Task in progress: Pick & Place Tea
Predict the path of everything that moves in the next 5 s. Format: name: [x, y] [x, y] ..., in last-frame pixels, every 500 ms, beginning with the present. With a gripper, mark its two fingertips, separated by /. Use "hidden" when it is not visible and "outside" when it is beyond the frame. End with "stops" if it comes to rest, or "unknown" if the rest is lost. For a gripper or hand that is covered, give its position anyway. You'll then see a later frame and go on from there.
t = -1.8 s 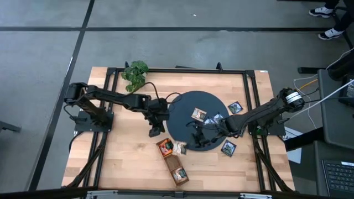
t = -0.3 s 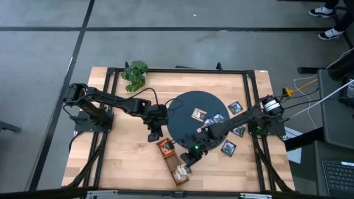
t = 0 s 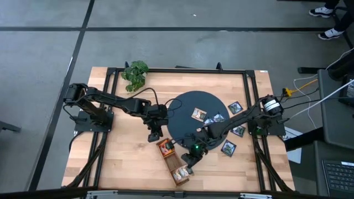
robot's left gripper: [163, 136]/[163, 136] [163, 136]/[163, 136] [163, 136]/[163, 136] [167, 138]/[167, 138] [181, 126]/[181, 126] [197, 120]/[197, 120] [201, 127]/[201, 127] [203, 129]/[203, 129] [199, 130]/[199, 130] stops
robot's right gripper: [189, 168]/[189, 168] [188, 169]/[189, 168] [183, 163]/[185, 162] [201, 142]/[203, 140] [205, 135]/[206, 134] [210, 128]/[212, 128] [211, 132]/[213, 133] [210, 134]/[212, 134] [210, 138]/[212, 139] [209, 139]/[211, 140] [204, 139]/[206, 140]

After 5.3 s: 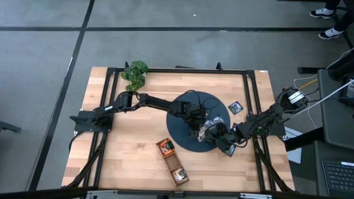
beige tea packet: [203, 134] [203, 133] [202, 133] [202, 133] [197, 137] [194, 140] [192, 138] [189, 135] [185, 128] [184, 127] [184, 121]
robot's left gripper: [198, 131]/[198, 131] [196, 131]/[196, 131] [196, 131]/[196, 131] [197, 129]/[197, 129] [193, 123]/[193, 123] [192, 125]/[192, 126] [183, 127]/[183, 127] [185, 124]/[184, 127] [185, 125]/[184, 129] [185, 127]/[184, 128] [186, 124]/[186, 124]
robot's right gripper: [206, 140]/[208, 141] [205, 136]/[207, 137] [206, 135]/[208, 135] [207, 135]/[207, 135] [204, 137]/[204, 137] [200, 139]/[200, 139] [200, 140]/[200, 140] [195, 132]/[195, 132] [192, 126]/[192, 126] [191, 123]/[191, 123] [193, 128]/[195, 126]

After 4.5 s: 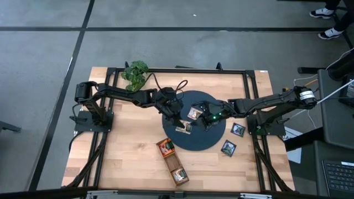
beige tea packet: [184, 127] [184, 121] [185, 114] [185, 111] [185, 115] [183, 135] [181, 160] [180, 174] stops
robot's left gripper: [185, 127]/[184, 128] [186, 124]/[186, 124] [185, 115]/[185, 115] [185, 111]/[185, 111] [184, 112]/[184, 112] [181, 119]/[179, 120] [175, 129]/[175, 129] [163, 141]/[163, 141] [161, 144]/[161, 144] stops
robot's right gripper: [191, 123]/[191, 123] [193, 128]/[195, 126] [192, 119]/[195, 117] [190, 112]/[192, 112] [190, 114]/[190, 114] [193, 133]/[193, 133] [188, 158]/[188, 158] [187, 176]/[187, 176] [188, 172]/[188, 172] [186, 173]/[186, 173] [186, 174]/[186, 174]

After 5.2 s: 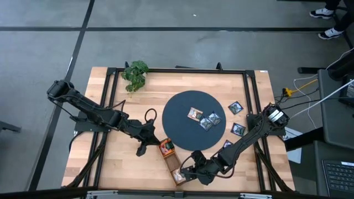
robot's left gripper: [161, 144]/[161, 144] [161, 144]/[161, 145] [169, 135]/[169, 136] [189, 119]/[189, 119] [191, 113]/[191, 113] [189, 116]/[189, 116] [188, 116]/[188, 116] [188, 116]/[188, 116] [188, 116]/[188, 116] [188, 116]/[188, 116] [184, 111]/[184, 112]
robot's right gripper: [186, 174]/[187, 174] [184, 163]/[186, 162] [200, 152]/[201, 151] [204, 132]/[205, 132] [203, 120]/[206, 119] [201, 113]/[206, 113] [199, 115]/[205, 114] [200, 113]/[205, 112] [199, 114]/[204, 114] [198, 113]/[199, 113] [197, 114]/[197, 114]

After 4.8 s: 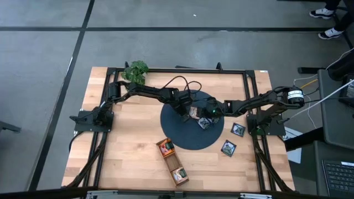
beige tea packet: [195, 113] [192, 119] [189, 129] [184, 156] [182, 165] [180, 170] [179, 174] stops
robot's left gripper: [186, 115]/[187, 115] [183, 110]/[183, 110] [180, 112]/[180, 112] [168, 122]/[168, 122] [158, 126]/[158, 126] [156, 130]/[156, 130] [156, 130]/[156, 130] [156, 130]/[156, 130] [150, 141]/[150, 141] [142, 158]/[141, 158] [154, 174]/[154, 174]
robot's right gripper: [199, 113]/[199, 113] [195, 115]/[195, 115] [194, 128]/[194, 128] [188, 155]/[188, 154] [183, 172]/[183, 172] [184, 171]/[184, 171] [183, 171]/[184, 171] [183, 172]/[184, 171] [178, 173]/[179, 173] [187, 188]/[188, 187] [195, 190]/[195, 189]

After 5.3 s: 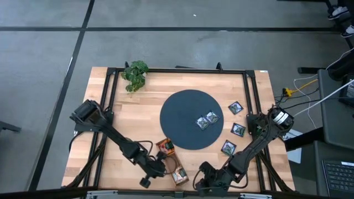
beige tea packet: [179, 175] [180, 174] [181, 172] [182, 171] [183, 171] [194, 153] [195, 146] stops
round dark blue mat: [192, 119] [192, 119] [192, 119] [192, 119] [192, 119] [194, 115] [195, 111] stops
wooden tea organizer box: [173, 162] [173, 161] [174, 160] [174, 159] [175, 159] [181, 148] [181, 143] stops
dark blue tea packet: [203, 123] [203, 123] [203, 122] [203, 122] [203, 122] [204, 119] [205, 116] stops
robot's left gripper: [164, 176]/[163, 176] [176, 169]/[176, 169] [183, 152]/[183, 153] [164, 174]/[164, 174] [175, 174]/[175, 174] [186, 159]/[186, 159] [187, 156]/[187, 156] [186, 135]/[186, 135] [192, 120]/[192, 120] [198, 111]/[198, 111] [201, 112]/[201, 112]
robot's right gripper: [196, 188]/[196, 188] [197, 185]/[198, 185] [198, 185]/[198, 185] [197, 185]/[198, 185] [197, 185]/[197, 185] [200, 183]/[200, 183] [202, 172]/[202, 171] [207, 148]/[208, 148] [209, 126]/[210, 126] [212, 119]/[213, 119] [210, 116]/[213, 117]

